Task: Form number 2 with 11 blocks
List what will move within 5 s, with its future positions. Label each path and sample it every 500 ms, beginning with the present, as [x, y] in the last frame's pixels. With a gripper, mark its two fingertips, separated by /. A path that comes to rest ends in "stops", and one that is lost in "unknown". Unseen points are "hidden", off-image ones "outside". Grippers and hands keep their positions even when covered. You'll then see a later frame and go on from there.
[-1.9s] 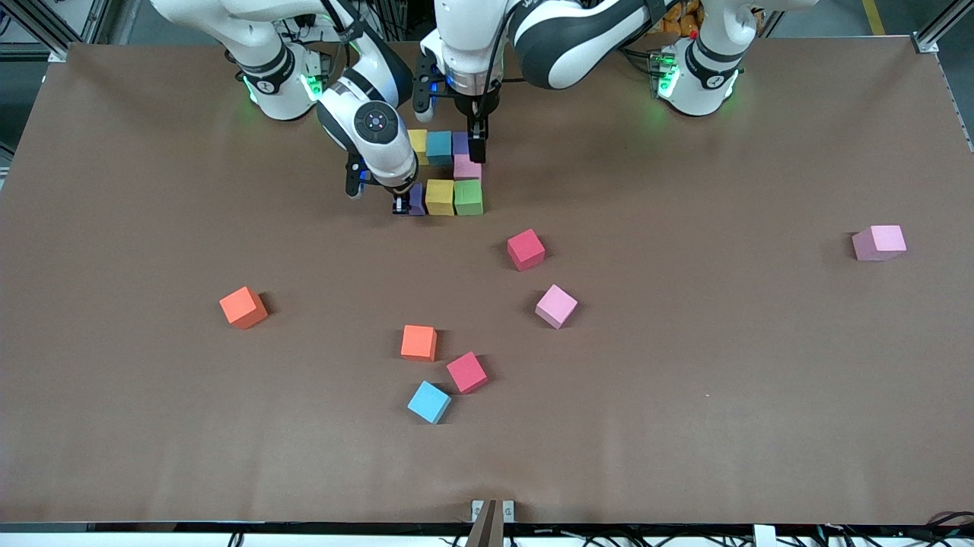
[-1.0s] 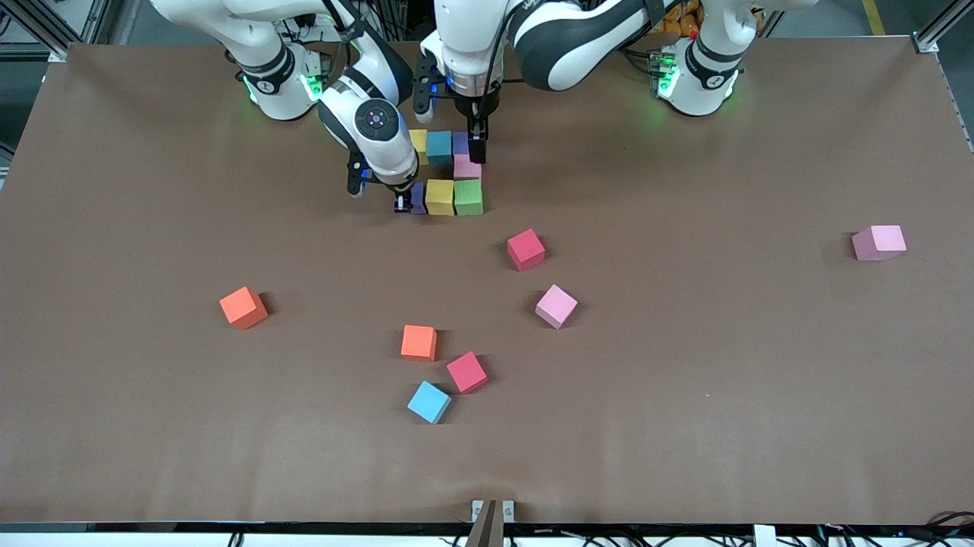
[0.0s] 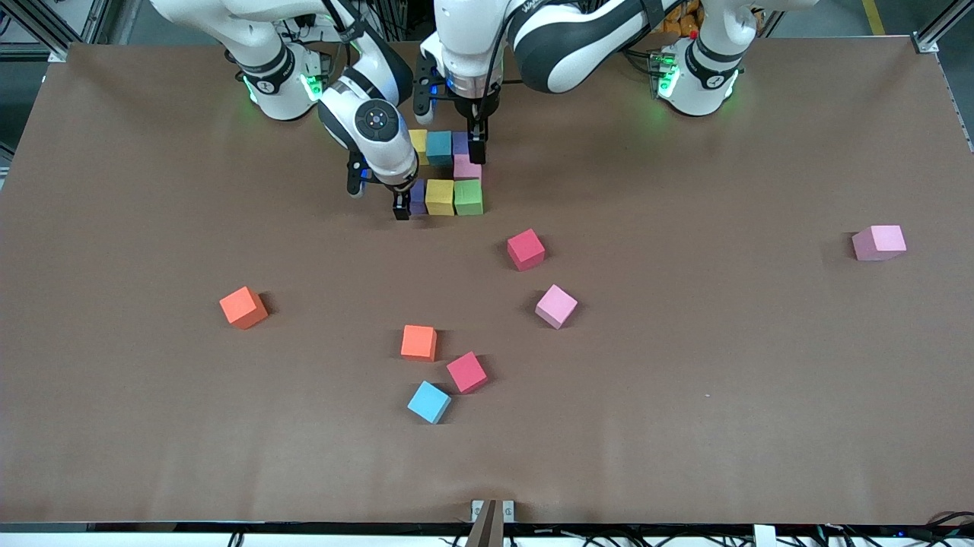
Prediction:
robot's left gripper: [479, 121]/[478, 161] [481, 125]/[481, 165] [502, 158]/[507, 199] [531, 192]/[538, 235] [499, 214]/[516, 253] [506, 233]/[523, 270] [507, 227]/[523, 262] [513, 232]/[528, 266] [520, 232]/[535, 265] [525, 237]/[536, 266] [526, 242]/[534, 264]
robot's right gripper: [407, 177]/[405, 212] [402, 175]/[402, 211] [366, 196]/[371, 233] [305, 230]/[324, 264] [267, 252]/[304, 270] [234, 270]/[278, 264] [196, 308]/[236, 287] [209, 326]/[246, 303] [207, 330]/[245, 307] [231, 339]/[272, 322] [310, 336]/[352, 331]

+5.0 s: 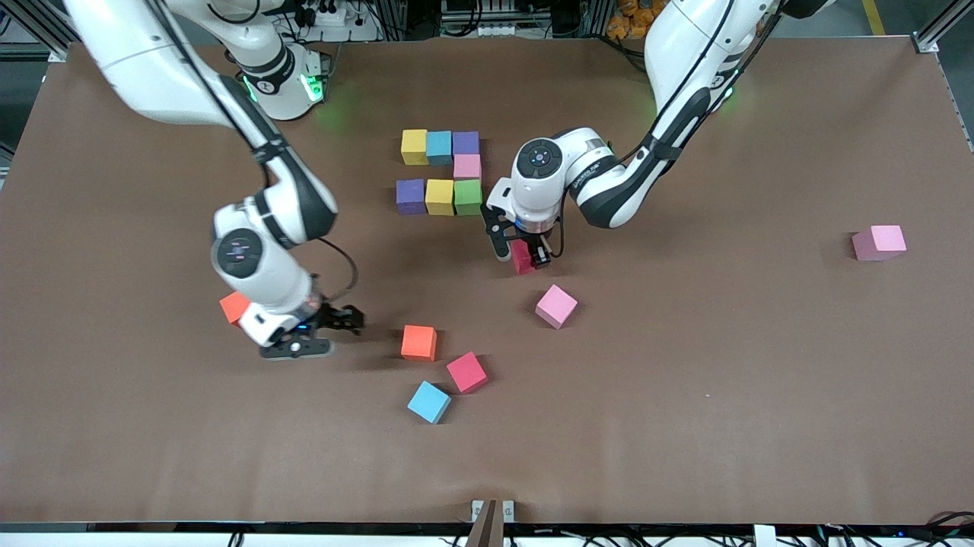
orange block: [419, 342] [418, 342] [417, 346] [419, 347] [422, 348] [421, 348] [419, 343] [409, 297] [406, 258] [406, 235] [409, 232]
crimson block: [525, 254] [525, 254] [525, 255] [527, 250] [531, 236] [535, 224] [527, 199] [528, 200] [524, 196] stops
robot's left gripper: [526, 243]/[534, 264] [525, 244]/[533, 263] [527, 246]/[535, 265] [524, 237]/[533, 256] [535, 224]/[543, 246] [536, 203]/[545, 226] [530, 184]/[538, 207] stops
robot's right gripper: [319, 335]/[360, 332] [403, 328]/[442, 336] [401, 339]/[439, 348] [398, 339]/[437, 346] [396, 340]/[437, 344] [400, 347]/[438, 350] [405, 347]/[430, 349] [396, 292]/[419, 292] [391, 246]/[413, 245] [396, 234]/[417, 234] [398, 232]/[418, 232]

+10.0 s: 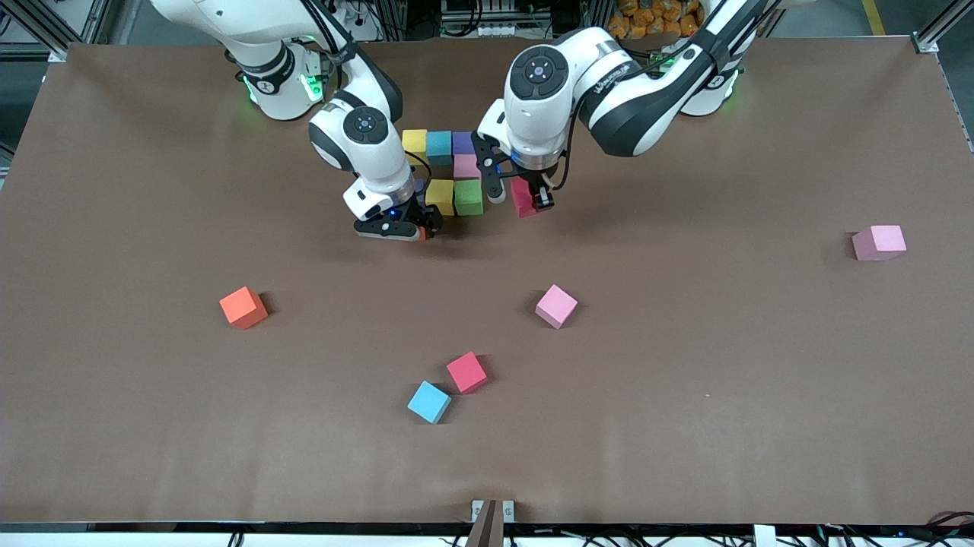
crimson block: [525, 196] [523, 205] [510, 224] [493, 245] [461, 255] [462, 262] [464, 266] [464, 262] [451, 251] [453, 252] [464, 252]
robot's left gripper: [529, 182]/[537, 205] [527, 189]/[536, 212] [518, 201]/[526, 225] [497, 231]/[503, 254] [465, 243]/[470, 266] [452, 244]/[467, 263] [450, 253]/[474, 259] [456, 265]/[478, 255] [428, 239]/[451, 231] [432, 244]/[454, 237] [450, 248]/[472, 242]
robot's right gripper: [393, 231]/[430, 234] [375, 263]/[415, 274] [351, 325]/[389, 345] [309, 374]/[344, 398] [295, 379]/[330, 402] [293, 379]/[328, 402] [289, 377]/[325, 400] [239, 374]/[274, 398] [230, 372]/[267, 395] stops

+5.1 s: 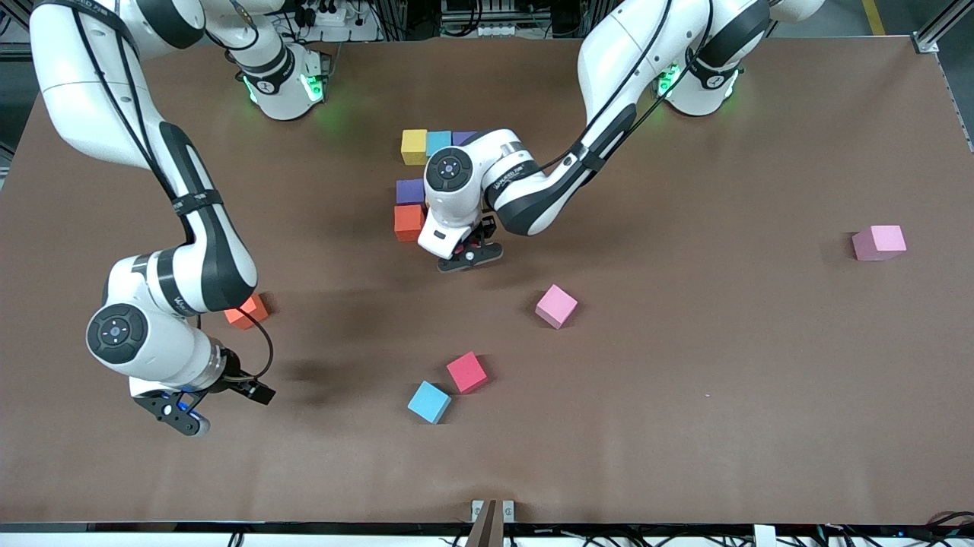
crimson block: [467, 252] [461, 258] [466, 255] [470, 254] [469, 254] [470, 257] [468, 256] [466, 254] [464, 249] [471, 235] [491, 201]
robot's left gripper: [451, 248]/[473, 242] [443, 254]/[465, 251] [457, 251]/[479, 247] [457, 249]/[479, 246] [456, 253]/[478, 250] [457, 257]/[479, 255] [456, 256]/[478, 254] [453, 253]/[476, 251] [453, 246]/[475, 244] [461, 230]/[484, 228] [477, 193]/[501, 194]
robot's right gripper: [231, 372]/[268, 395] [232, 372]/[269, 394] [232, 372]/[269, 394] [232, 372]/[269, 394] [273, 365]/[310, 389] [321, 376]/[353, 403] [339, 390]/[367, 420] [349, 396]/[370, 431] [373, 397]/[395, 429] [386, 395]/[411, 425] [396, 395]/[425, 421]

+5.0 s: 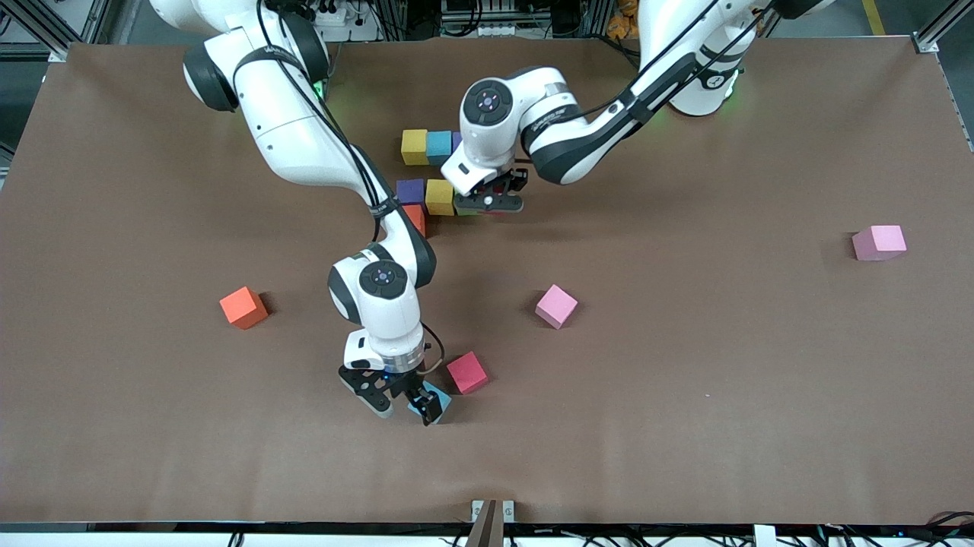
crimson block: [493, 198] [501, 190] [534, 193] [536, 199] [533, 200] [521, 203] [505, 212] [517, 224] [545, 242] [588, 270] [615, 281]
light blue block: [429, 401] [429, 401] [429, 401] [431, 402] [420, 401] [410, 383] [415, 335] [417, 281] [407, 263] [405, 257] [400, 252]
robot's left gripper: [479, 191]/[502, 192] [492, 180]/[516, 183] [521, 183]/[545, 188] [522, 187]/[546, 193] [519, 189]/[543, 196] [506, 189]/[531, 197] [491, 200]/[514, 208] [502, 210]/[526, 217] [524, 226]/[547, 235] [564, 252]/[587, 263] [596, 263]/[618, 275]
robot's right gripper: [397, 397]/[427, 423] [388, 414]/[423, 435] [407, 407]/[444, 423] [415, 405]/[449, 419] [413, 410]/[437, 419] [393, 389]/[415, 399] [405, 341]/[428, 347] [407, 284]/[431, 286] [397, 274]/[420, 272] [397, 266]/[419, 263] [389, 261]/[411, 260]

